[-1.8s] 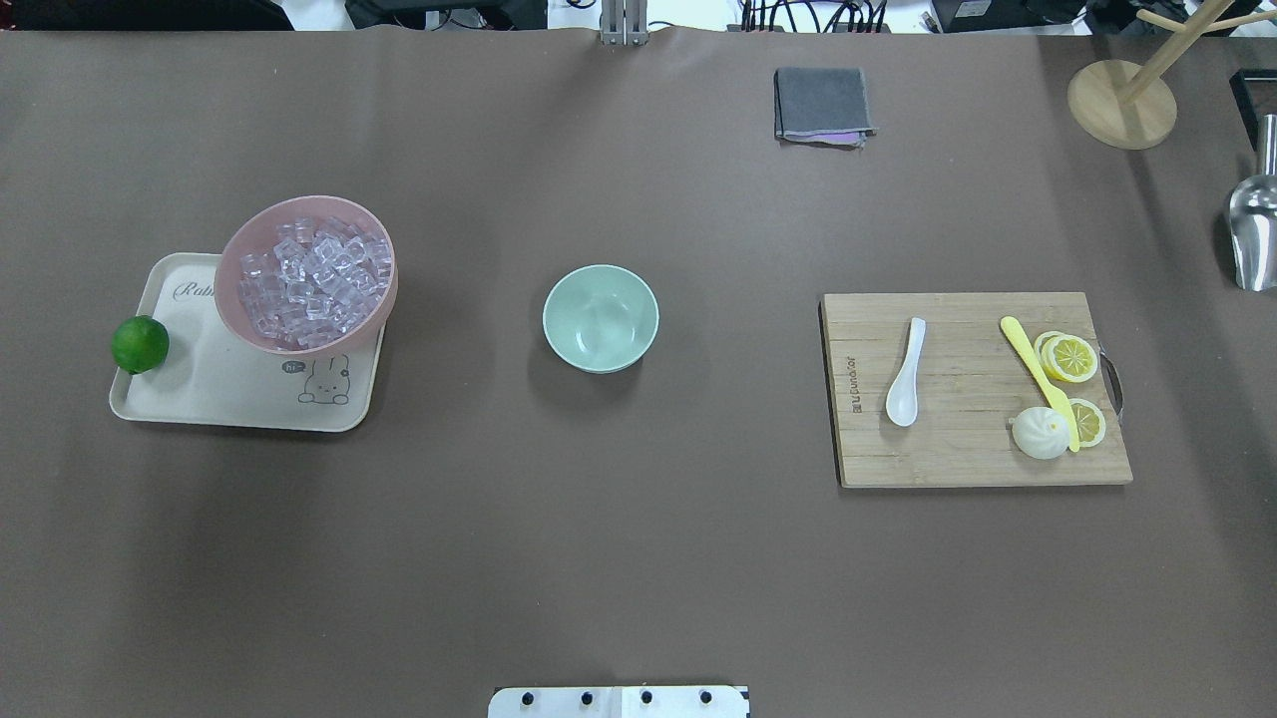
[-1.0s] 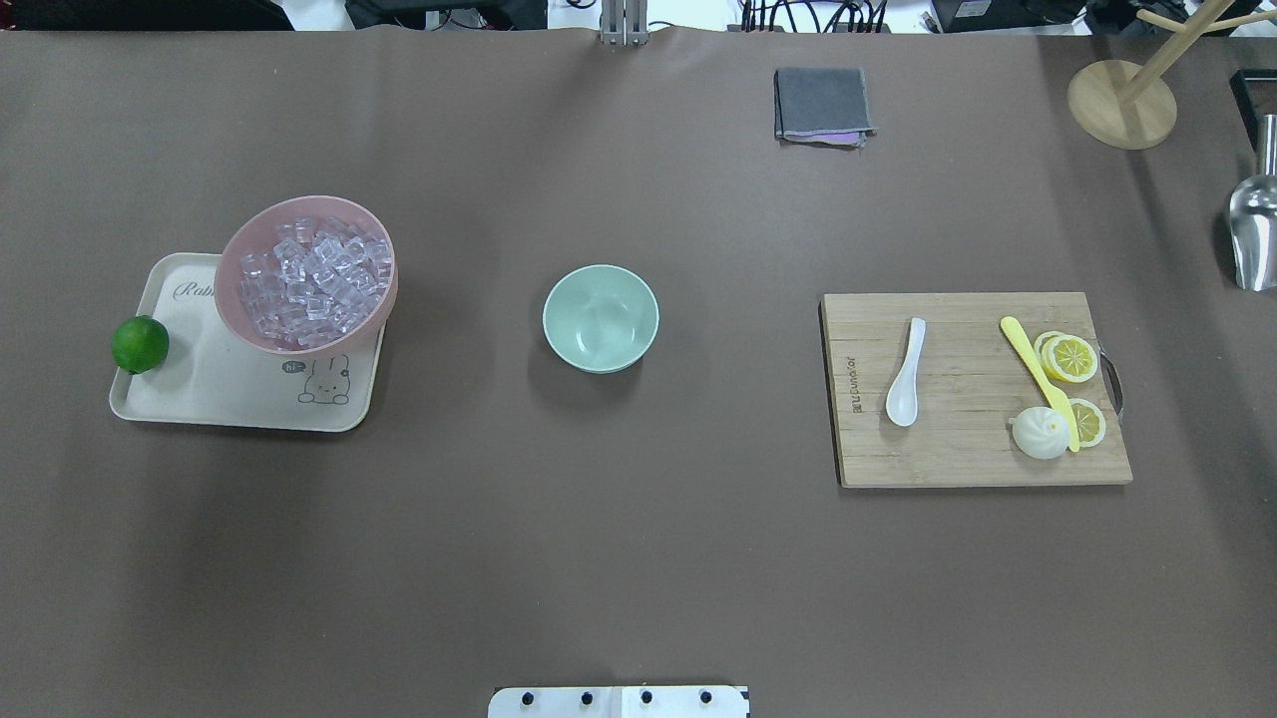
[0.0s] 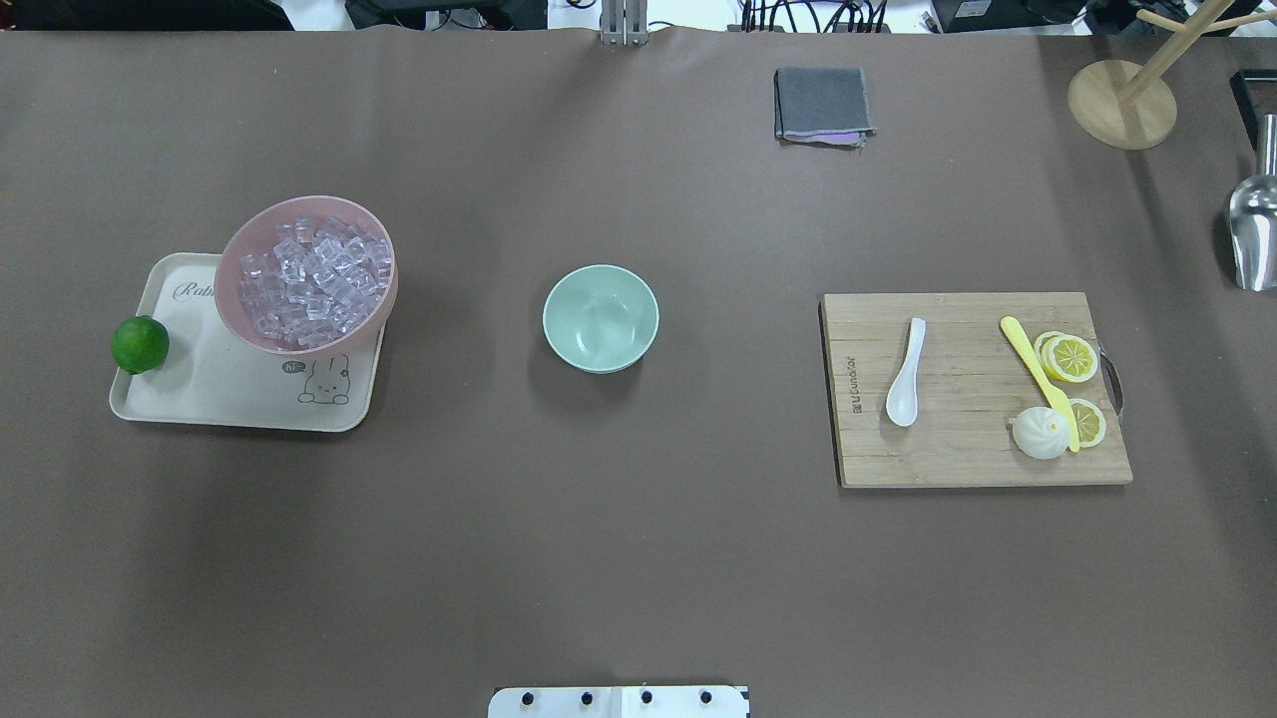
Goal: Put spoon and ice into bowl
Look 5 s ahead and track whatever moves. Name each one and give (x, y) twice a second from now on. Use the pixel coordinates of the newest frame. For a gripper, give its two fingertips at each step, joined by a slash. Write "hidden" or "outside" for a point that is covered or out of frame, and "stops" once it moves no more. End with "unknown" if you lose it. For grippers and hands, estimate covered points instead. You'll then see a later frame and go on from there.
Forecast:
robot's left gripper: outside outside outside outside outside outside outside outside outside (79, 113)/(152, 131) (176, 132)/(246, 133)
robot's right gripper: outside outside outside outside outside outside outside outside outside outside (1189, 192)/(1253, 200)

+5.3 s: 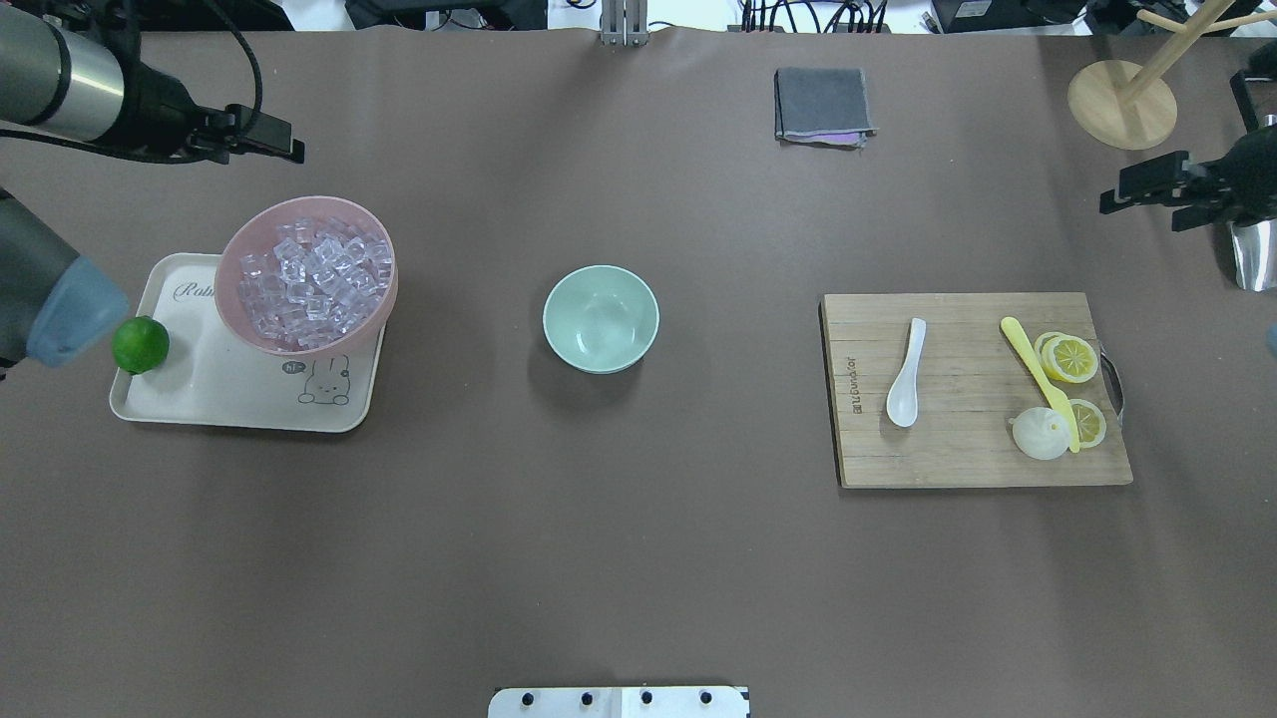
white spoon: (906, 379) (906, 379) (906, 379) (906, 379) (905, 379) (905, 374) (908, 357) (849, 326) (761, 291) (722, 282) (691, 286)
robot's left gripper: (226, 153)/(296, 153) (280, 188)/(350, 194) (287, 192)/(357, 198) (290, 190)/(360, 196) (297, 185)/(366, 193) (300, 183)/(369, 191) (300, 182)/(369, 190) (299, 177)/(368, 185) (288, 183)/(356, 195) (285, 197)/(348, 210) (294, 221)/(349, 232)
robot's right gripper: (1108, 206)/(1175, 221) (1001, 251)/(1070, 268) (921, 303)/(990, 322) (888, 331)/(955, 346) (882, 351)/(943, 363) (897, 357)/(923, 362) (910, 338)/(916, 339) (854, 292)/(859, 293) (762, 259)/(767, 260) (723, 243)/(729, 245) (699, 252)/(704, 254)

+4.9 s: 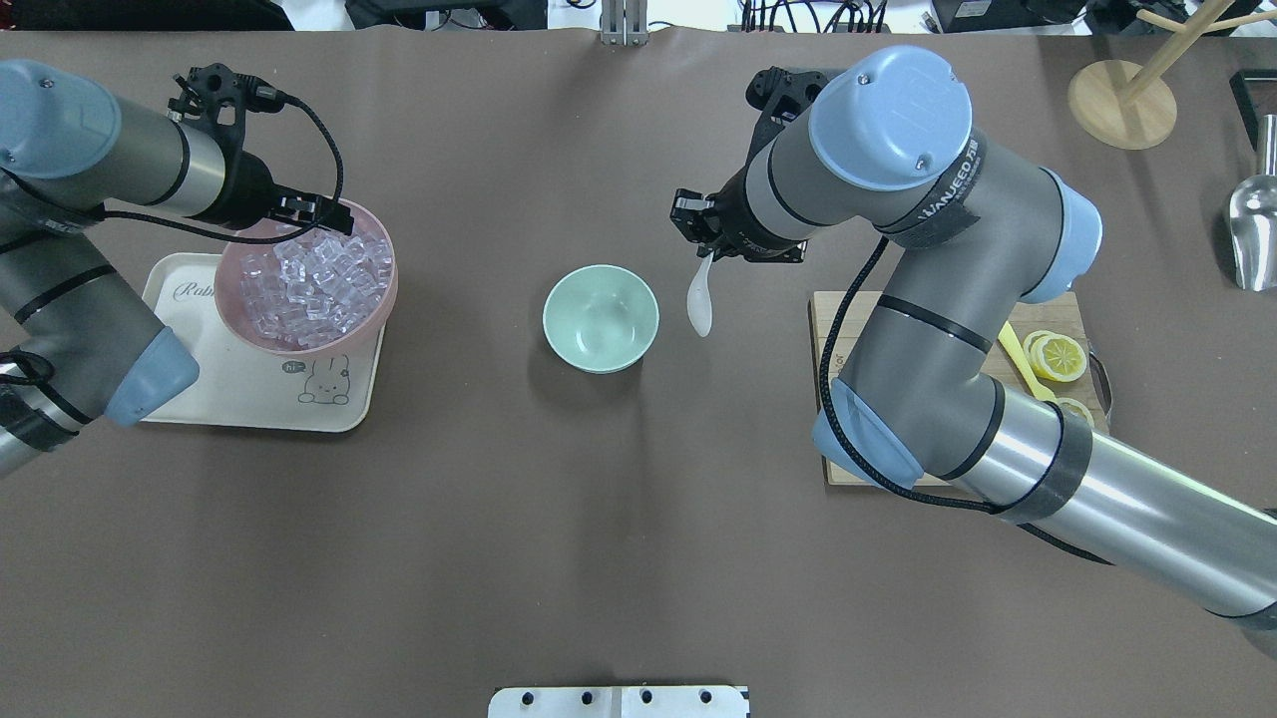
white spoon: (702, 287) (665, 282) (624, 256) (600, 261) (592, 290) (599, 301) stops
robot's left gripper: (291, 213)/(346, 225) (302, 234)/(357, 246) (304, 236)/(359, 249) (305, 237)/(360, 249) (309, 236)/(363, 248) (307, 235)/(363, 247) (302, 237)/(359, 250) (300, 242)/(357, 254) (302, 249)/(359, 261) (309, 254)/(365, 267) (329, 257)/(364, 265)
robot's right gripper: (706, 250)/(711, 251) (671, 252)/(676, 254) (628, 226)/(634, 227) (606, 228)/(611, 230) (599, 262)/(604, 263) (588, 248)/(611, 256) (583, 196)/(654, 225) (600, 165)/(673, 195) (609, 150)/(682, 180) stops

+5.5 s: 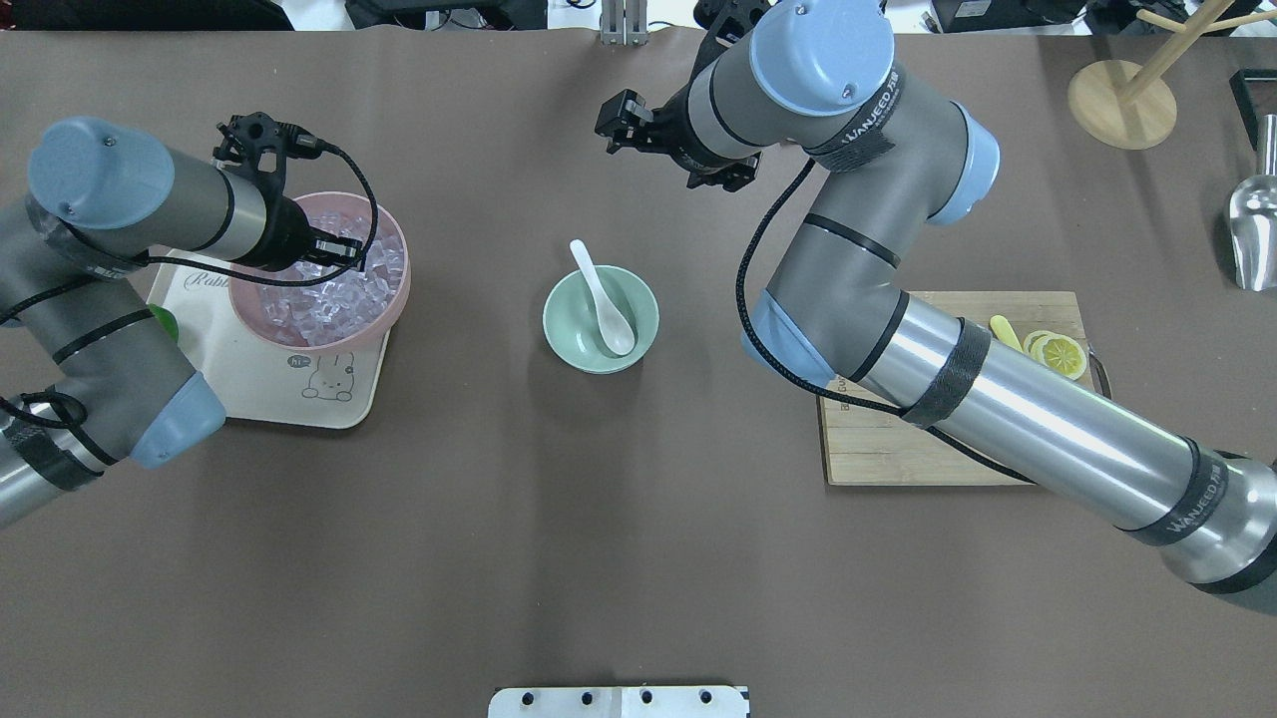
clear ice cube: (361, 267) (396, 247) (432, 227) (494, 228) (582, 250) (616, 331) (589, 344) stops
robot's left gripper: (342, 257)/(359, 261) (344, 250)/(360, 253) (375, 212)/(393, 214) (512, 214)/(530, 212) (588, 272)/(605, 271) (595, 309)/(616, 309) (515, 270)/(588, 274) (303, 147)/(399, 162) outside/(93, 68) outside outside
robot's right gripper: (616, 147)/(689, 179) (617, 148)/(691, 179) (638, 155)/(711, 186) (657, 153)/(729, 182) (664, 151)/(736, 181) (669, 153)/(741, 183) (705, 137)/(778, 167) (930, 183)/(1013, 180) (1190, 212)/(1271, 181) outside outside

